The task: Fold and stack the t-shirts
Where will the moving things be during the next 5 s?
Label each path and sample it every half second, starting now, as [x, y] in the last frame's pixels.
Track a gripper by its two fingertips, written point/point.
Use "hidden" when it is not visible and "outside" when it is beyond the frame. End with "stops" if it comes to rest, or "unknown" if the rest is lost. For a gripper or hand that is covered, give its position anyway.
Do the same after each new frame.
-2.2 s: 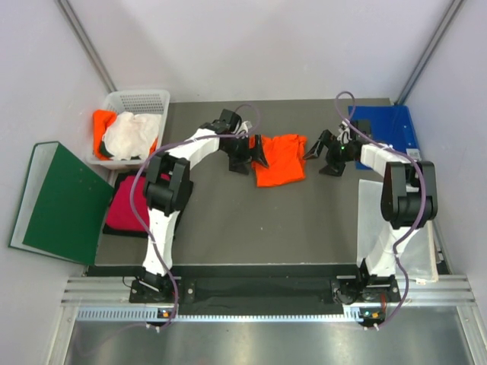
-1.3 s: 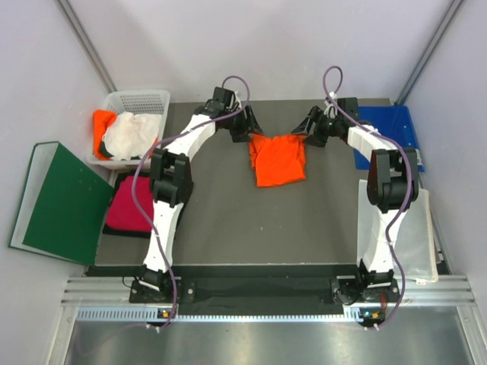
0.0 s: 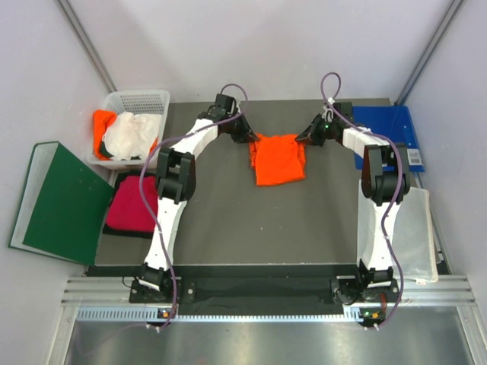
crimson folded t-shirt: [137, 204] [137, 204] [138, 204] [140, 204] [144, 203] [161, 198] [179, 193] [188, 189] stops
black folded t-shirt: [146, 206] [146, 206] [146, 206] [146, 206] [150, 205] [164, 200] [179, 196] [190, 191] stops
robot's left gripper: [257, 140]/[258, 140] [252, 139]/[256, 137] [225, 134]/[245, 126] [173, 186]/[199, 186] [156, 213]/[181, 214] [168, 216]/[168, 216] [202, 202]/[202, 202] [212, 195]/[236, 198] [258, 149]/[281, 144] [250, 160]/[272, 152] [254, 167]/[273, 159]
robot's right gripper: [296, 140]/[296, 140] [301, 141]/[301, 141] [303, 119]/[319, 130] [310, 147]/[329, 156] [311, 153]/[330, 161] [311, 152]/[330, 160] [312, 159]/[331, 167] [312, 161]/[331, 169] [312, 165]/[331, 173] [314, 166]/[334, 175] [322, 165]/[342, 175]

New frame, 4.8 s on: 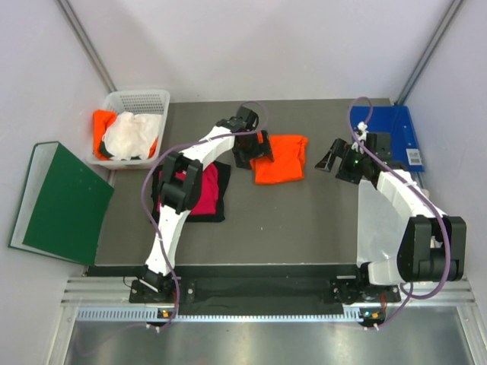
orange folded t-shirt: [279, 158] [282, 158] [277, 161] [250, 175] [224, 176] [194, 186] [190, 190] stops
robot's left gripper: [252, 168]/[273, 160] [265, 165]/[274, 161] [265, 168]/[266, 168] [237, 175]/[238, 175] [220, 170]/[220, 170] [176, 189]/[177, 188] [171, 194]/[177, 192] [160, 156]/[184, 146] [212, 187]/[212, 187] [217, 182]/[217, 182] [219, 177]/[219, 177]
robot's right gripper: [317, 166]/[337, 175] [325, 167]/[344, 177] [326, 171]/[345, 181] [325, 175]/[343, 186] [324, 177]/[342, 187] [323, 178]/[341, 188] stops

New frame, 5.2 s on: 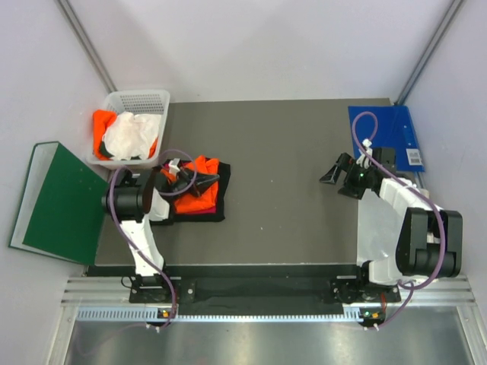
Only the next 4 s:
orange folded t-shirt: [189, 186] [188, 188] [188, 188] [188, 188] [187, 192] [184, 199] [180, 209] [178, 210] [166, 212]
crimson folded t-shirt: [188, 189] [188, 189] [188, 189] [188, 189] [186, 193] [182, 199] [176, 208] [175, 209] [164, 210]
black folded t-shirt: [190, 191] [190, 191] [190, 191] [190, 192] [189, 195] [185, 202] [181, 210] [180, 211] [169, 213]
robot's left gripper: [219, 176]/[219, 176] [217, 143]/[217, 143] [228, 188]/[228, 188] [236, 161]/[236, 161] [211, 161]/[211, 161] [206, 184]/[206, 184] [218, 162]/[218, 162] [220, 201]/[220, 201] [195, 208]/[195, 208]

